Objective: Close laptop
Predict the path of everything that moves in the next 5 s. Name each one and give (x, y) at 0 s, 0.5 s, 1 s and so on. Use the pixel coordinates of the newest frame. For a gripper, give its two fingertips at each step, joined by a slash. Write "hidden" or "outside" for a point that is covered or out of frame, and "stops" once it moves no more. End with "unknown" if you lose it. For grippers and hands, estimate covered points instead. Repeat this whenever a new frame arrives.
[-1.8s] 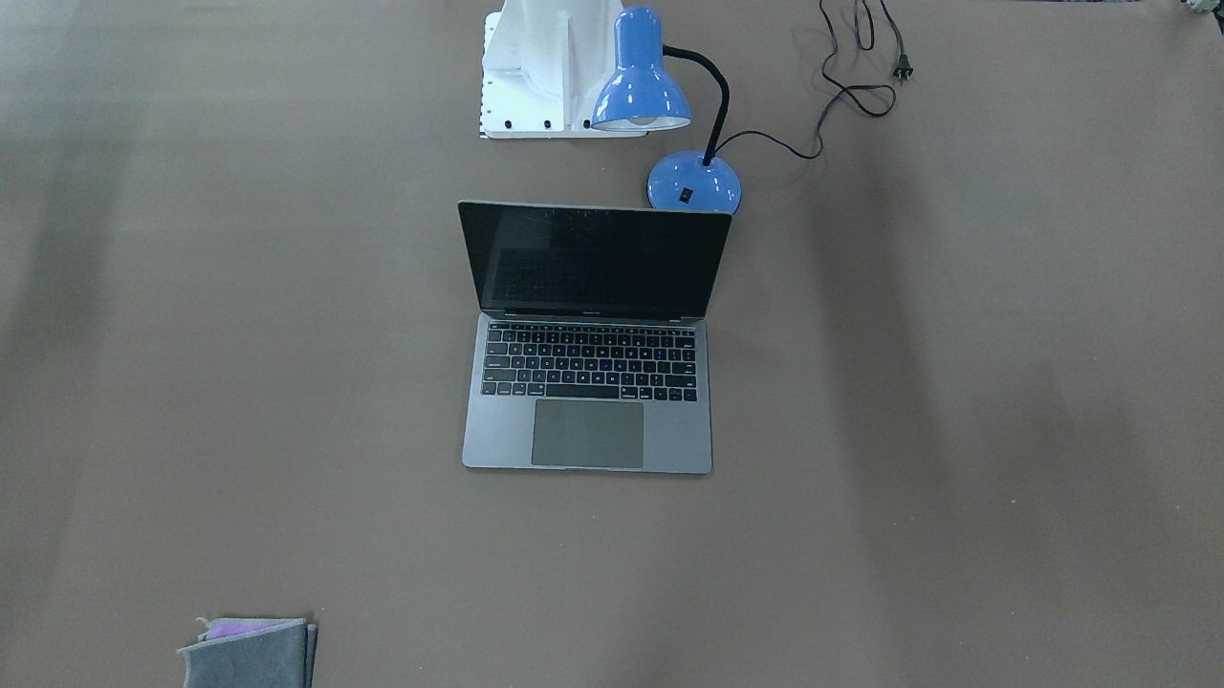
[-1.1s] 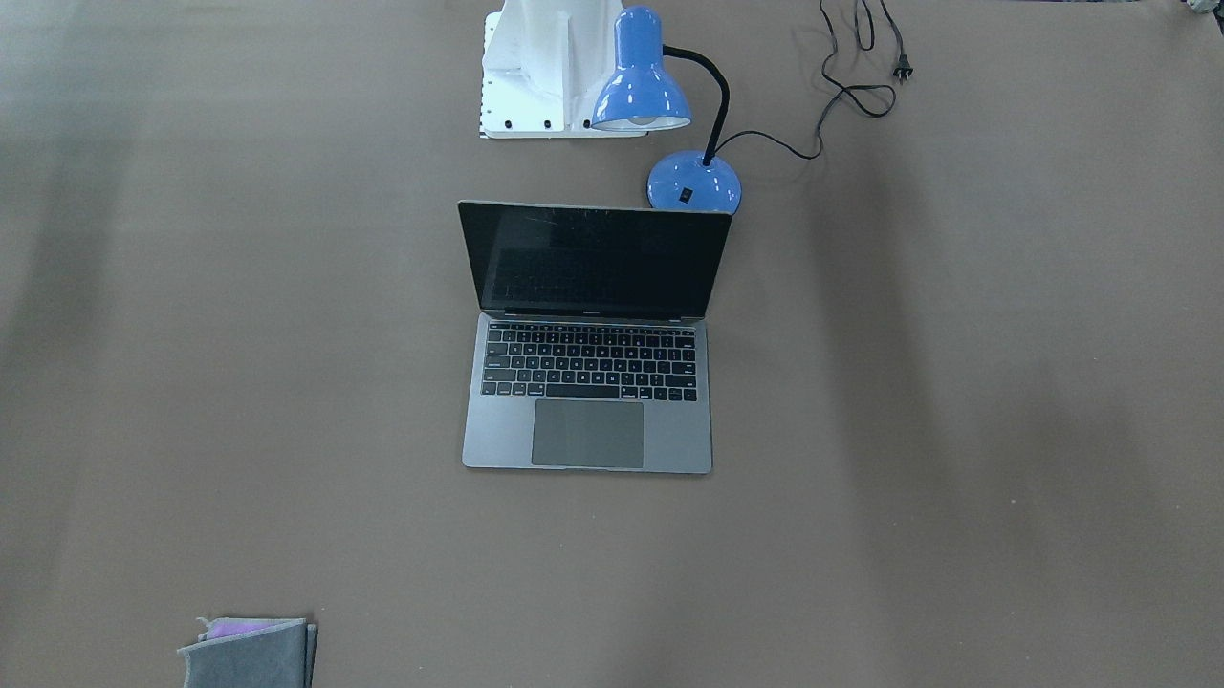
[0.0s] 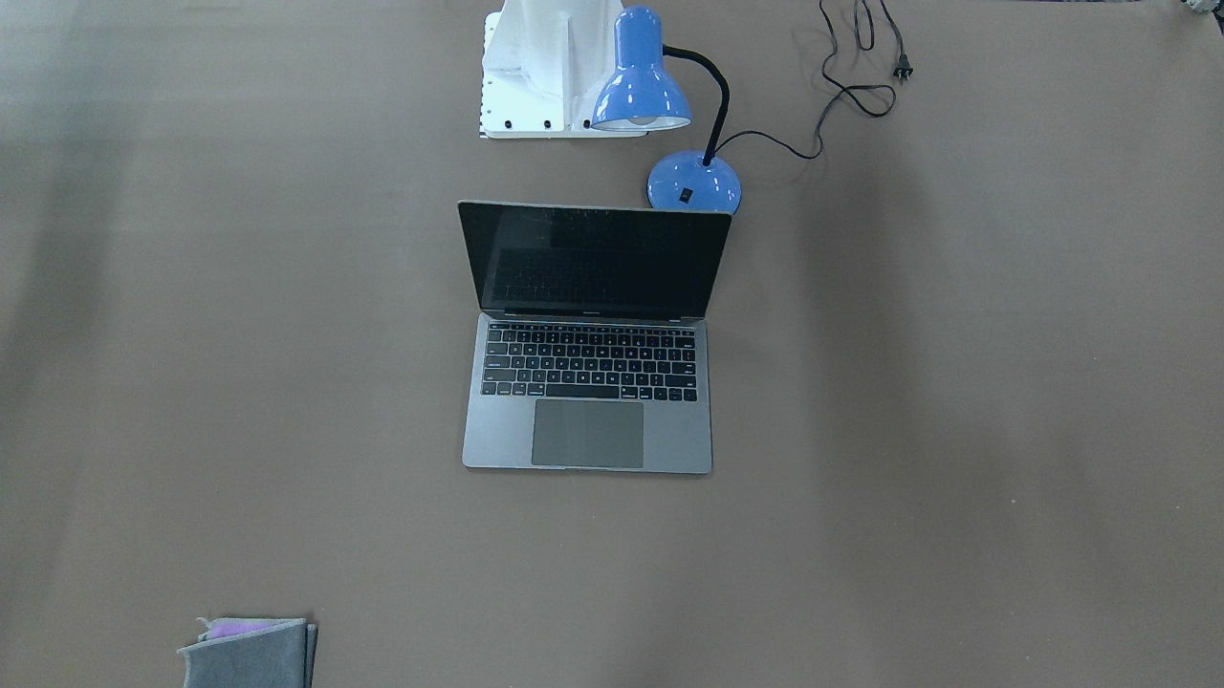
robot's left gripper: outside outside outside/(1192, 238) (1046, 281)/(992, 232) (860, 255)/(816, 207) (758, 229)/(730, 200) (717, 204)/(717, 204) (703, 199)/(703, 199) (698, 198)/(698, 198) (705, 209)/(705, 209) (718, 242)/(718, 242)
robot's right gripper: outside outside outside (166, 194)/(115, 225) (315, 156)/(278, 182) (407, 141)/(381, 160) (459, 158)/(459, 158) (484, 165)/(484, 165) (483, 194)/(483, 194) (489, 209)/(489, 209) (483, 231)/(483, 231)

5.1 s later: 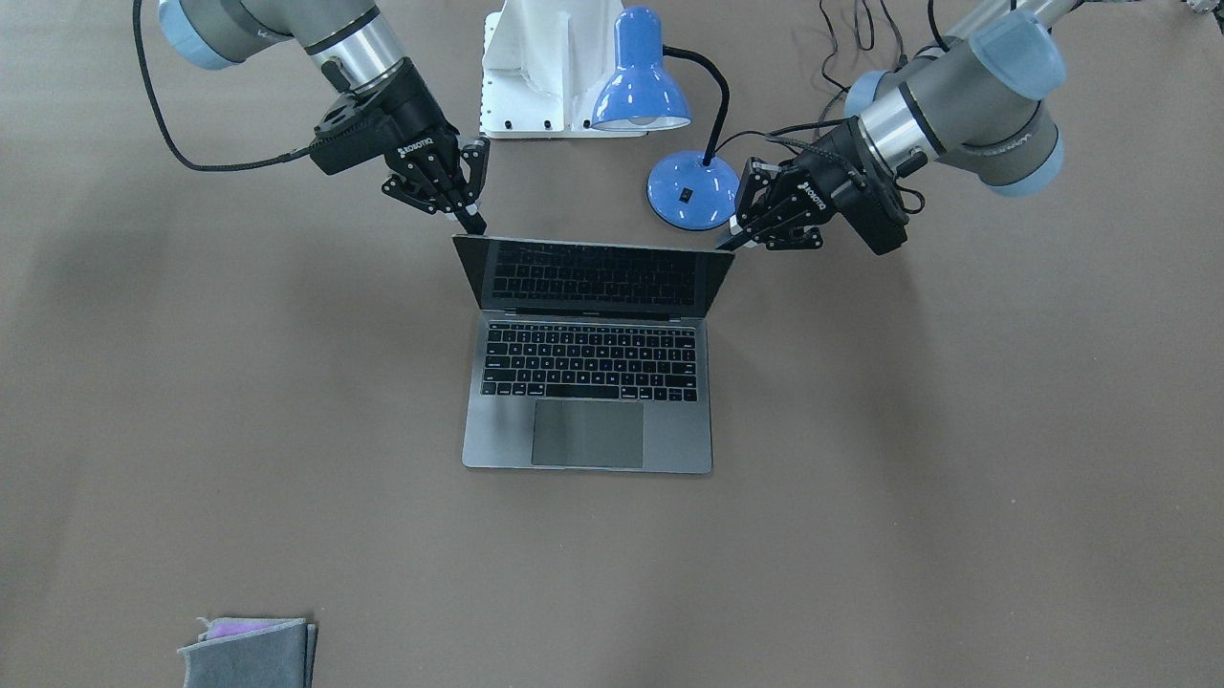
silver laptop: (591, 355) (590, 382) (589, 392) stops
robot's left gripper: (717, 250)/(717, 250) (711, 281)/(711, 281) (702, 333)/(702, 333) (710, 404)/(710, 404) (718, 438)/(718, 438) (721, 447)/(721, 447) (714, 423)/(713, 423) (846, 375)/(809, 361) (1103, 347)/(1021, 316) outside/(1213, 262) outside
robot's right gripper: (483, 238)/(483, 238) (478, 297)/(478, 297) (465, 358)/(465, 358) (471, 396)/(471, 396) (474, 424)/(474, 424) (475, 442)/(475, 442) (468, 429)/(467, 429) (386, 379)/(344, 377) (175, 319)/(86, 324) outside outside

